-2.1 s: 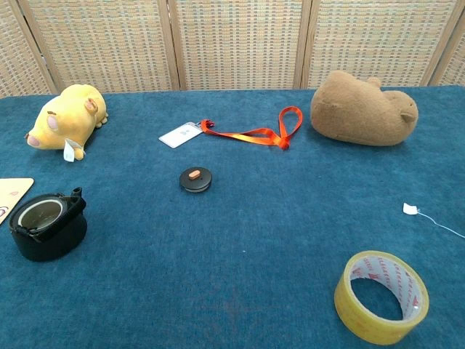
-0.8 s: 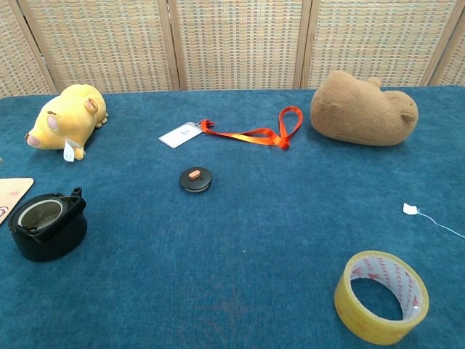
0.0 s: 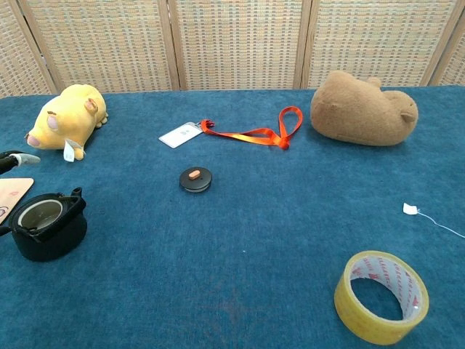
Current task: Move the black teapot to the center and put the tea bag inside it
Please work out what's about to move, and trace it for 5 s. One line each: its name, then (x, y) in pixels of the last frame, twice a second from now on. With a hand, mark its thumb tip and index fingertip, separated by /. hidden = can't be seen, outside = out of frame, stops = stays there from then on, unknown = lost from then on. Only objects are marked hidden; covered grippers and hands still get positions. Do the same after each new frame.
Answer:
black teapot: (48, 225) (59, 224) (78, 222) (89, 224) (92, 225) (92, 225) (92, 225) (92, 225) (81, 227) (66, 226) (62, 225)
left robot hand: (12, 228)/(40, 160) (24, 224)/(58, 157) (51, 212)/(86, 147) (56, 199)/(92, 133) (73, 189)/(104, 133) (107, 191)/(128, 155) (117, 211)/(131, 185) (113, 237)/(123, 217) (87, 256)/(100, 234) (48, 258)/(73, 230) (27, 252)/(70, 206)

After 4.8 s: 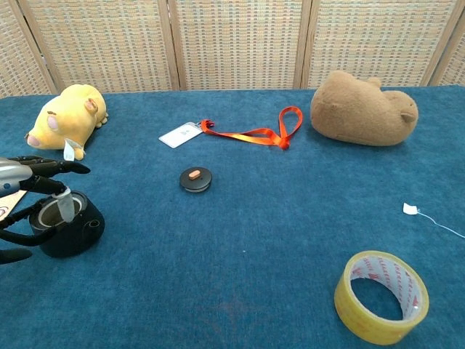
black teapot: (62, 225) (62, 225) (62, 225) (62, 224) (63, 222) (60, 222) (58, 223) (59, 221) (85, 211) (110, 199) (167, 169)
left robot hand: (32, 254)/(69, 221) (20, 251)/(72, 189) (22, 251)/(70, 183) (37, 243)/(78, 174) (55, 217)/(78, 183) (46, 209)/(60, 194) (32, 210)/(43, 198) (40, 201)/(50, 190) (68, 165)/(72, 161) (112, 141)/(114, 140) (179, 116)/(182, 116)

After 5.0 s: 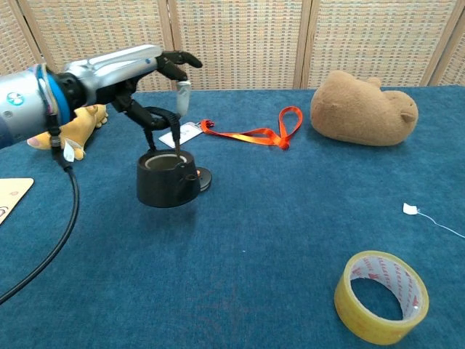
black teapot: (167, 169) (239, 156) (286, 163) (300, 167) (301, 177) stops
left robot hand: (179, 116)/(182, 116) (246, 113)/(249, 111) (291, 119)/(294, 117) (306, 127)/(306, 123) (310, 138)/(315, 127) (308, 140)/(333, 101) (287, 124)/(318, 72) (193, 97)/(221, 36) (94, 101)/(124, 33) outside outside

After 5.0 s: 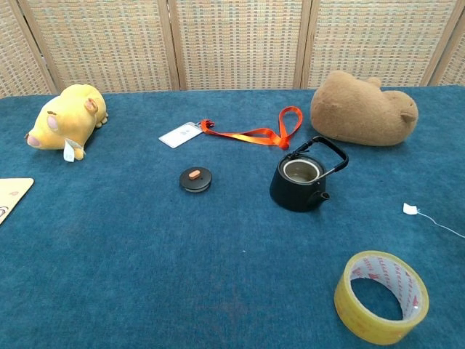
right robot hand: outside (464, 151)/(430, 116) (438, 172)/(414, 145) (426, 187)/(415, 169) (425, 201)/(415, 185) (418, 209)/(409, 194) (416, 214)/(408, 201) (415, 216)/(407, 203) (413, 212)/(409, 204) (410, 208)/(407, 204) (409, 205)/(408, 202)

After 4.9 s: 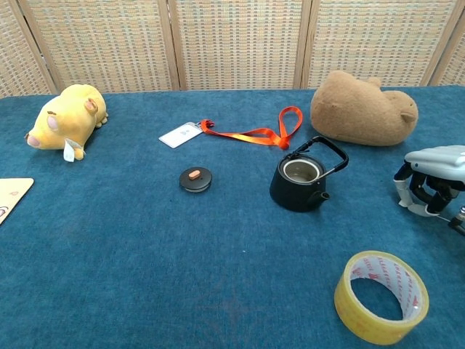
white tea bag with string and tag: (436, 216) (438, 212) (444, 202) (451, 213) (425, 202) (385, 172) (364, 148) (349, 144) (326, 139) (309, 148) (305, 153)
right robot hand: (408, 207)/(407, 203) (412, 201)/(411, 198) (415, 182)/(414, 179) (425, 153)/(423, 150) (423, 128)/(422, 125) (410, 97)/(409, 94) (396, 67)/(395, 63) (373, 52)/(372, 49) (340, 53)/(339, 51) (318, 67)/(317, 64) (320, 87)/(319, 84)

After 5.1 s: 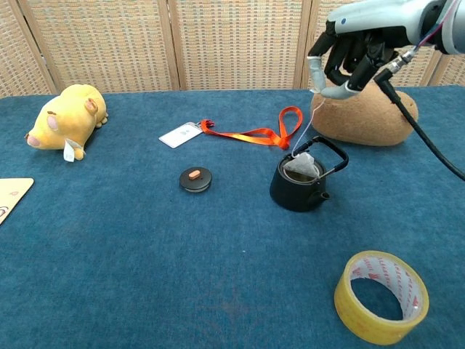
white tea bag with string and tag: (304, 153) (306, 159) (307, 164) (308, 168) (308, 173) (308, 176) (309, 178) (312, 185) (307, 184) stops
right robot hand: (321, 92)/(320, 89) (336, 130)/(334, 127) (343, 157)/(337, 151) (351, 170)/(335, 159) (347, 168)/(315, 154) (338, 156)/(300, 152) (340, 159)/(306, 160) (335, 169)/(303, 172) (330, 167)/(300, 169) (342, 154)/(310, 156) (379, 110)/(346, 100)

